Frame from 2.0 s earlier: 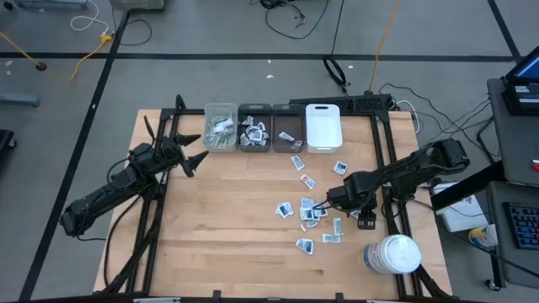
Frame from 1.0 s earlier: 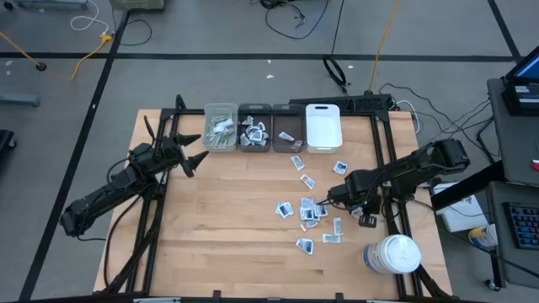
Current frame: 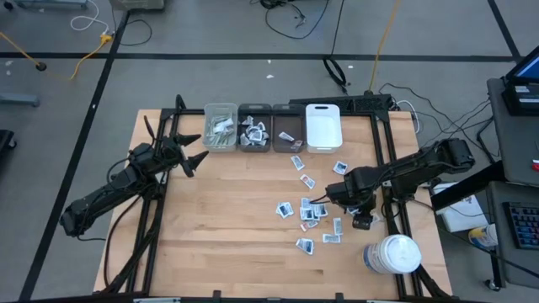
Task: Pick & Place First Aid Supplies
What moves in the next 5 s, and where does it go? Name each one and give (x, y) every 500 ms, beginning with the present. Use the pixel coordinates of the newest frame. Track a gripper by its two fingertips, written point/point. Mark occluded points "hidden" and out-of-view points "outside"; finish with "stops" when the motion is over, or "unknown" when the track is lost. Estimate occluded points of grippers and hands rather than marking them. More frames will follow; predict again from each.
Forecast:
small white sachet: (371, 219) (371, 219) (371, 219) (371, 219) hidden hidden hidden (339, 142) hidden hidden (280, 141)
robot's right gripper: (365, 221)/(366, 210) (361, 220)/(370, 213) (358, 224)/(366, 219) (361, 222)/(361, 222) (359, 216)/(359, 216) (353, 203)/(353, 203) (335, 185)/(335, 185) (307, 146)/(307, 146) (296, 131)/(296, 131) (285, 133)/(286, 132) (282, 136)/(288, 129)

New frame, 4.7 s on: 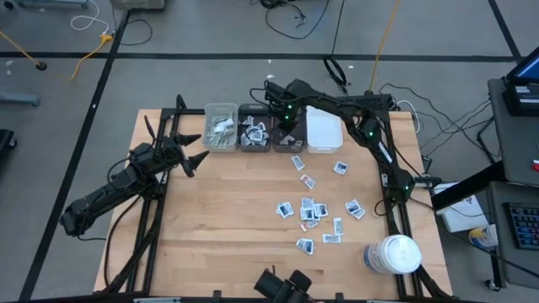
robot's right gripper: (284, 134)/(287, 131) (283, 134)/(290, 126) (287, 126)/(296, 122) (289, 142)/(298, 137) (311, 184)/(322, 180) (333, 218)/(344, 216) (330, 227)/(340, 224) (331, 226)/(340, 224) (335, 224)/(335, 224) (339, 221)/(339, 221) (344, 216)/(344, 216)

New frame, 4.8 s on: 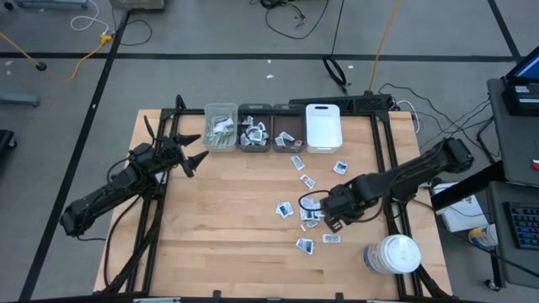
small white sachet: hidden hidden (339, 150) (323, 125) hidden hidden (287, 142) hidden hidden (287, 142) (287, 142)
robot's right gripper: (345, 219)/(345, 219) (333, 199)/(333, 199) (319, 167)/(319, 167) (301, 139)/(301, 139) (294, 132)/(294, 132) (288, 133)/(289, 132) (287, 136)/(292, 129) (291, 139)/(293, 132) (286, 157)/(286, 148) (285, 202)/(283, 192) (302, 228)/(301, 217)

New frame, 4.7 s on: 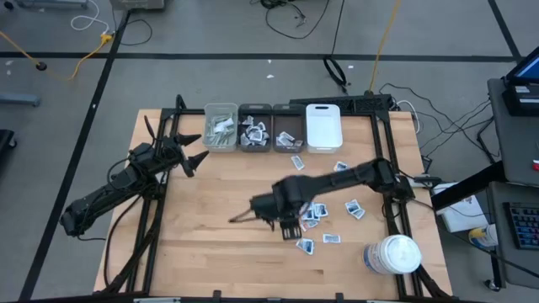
robot's right gripper: (288, 219)/(287, 208) (316, 227)/(316, 217) (333, 230)/(333, 220) (330, 239)/(329, 229) (328, 236)/(328, 234) (329, 233)/(329, 233) (335, 221)/(335, 221) (323, 203)/(323, 203) (302, 161)/(302, 161) (297, 130)/(297, 130) (289, 126)/(289, 126)

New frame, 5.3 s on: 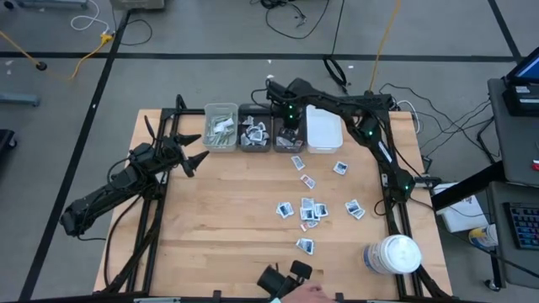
robot's right gripper: (292, 127)/(293, 126) (292, 121)/(296, 111) (291, 116)/(299, 108) (296, 152)/(303, 142) (316, 200)/(320, 188) (312, 209)/(315, 197) (311, 208)/(315, 196) (307, 186)/(312, 176) (301, 179)/(308, 171) (306, 187)/(311, 179) (310, 183)/(310, 183)

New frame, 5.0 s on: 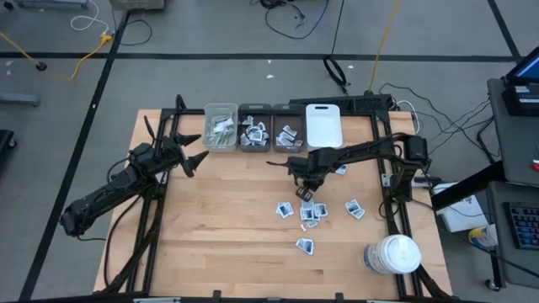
robot's right gripper: (310, 183)/(310, 183) (323, 177)/(323, 177) (305, 152)/(305, 152) (296, 122)/(296, 122) (294, 130)/(294, 129) (292, 126)/(294, 120) (288, 121)/(291, 113) (283, 115)/(286, 107) (283, 118)/(286, 109) (294, 129)/(297, 122) (299, 176)/(302, 168)

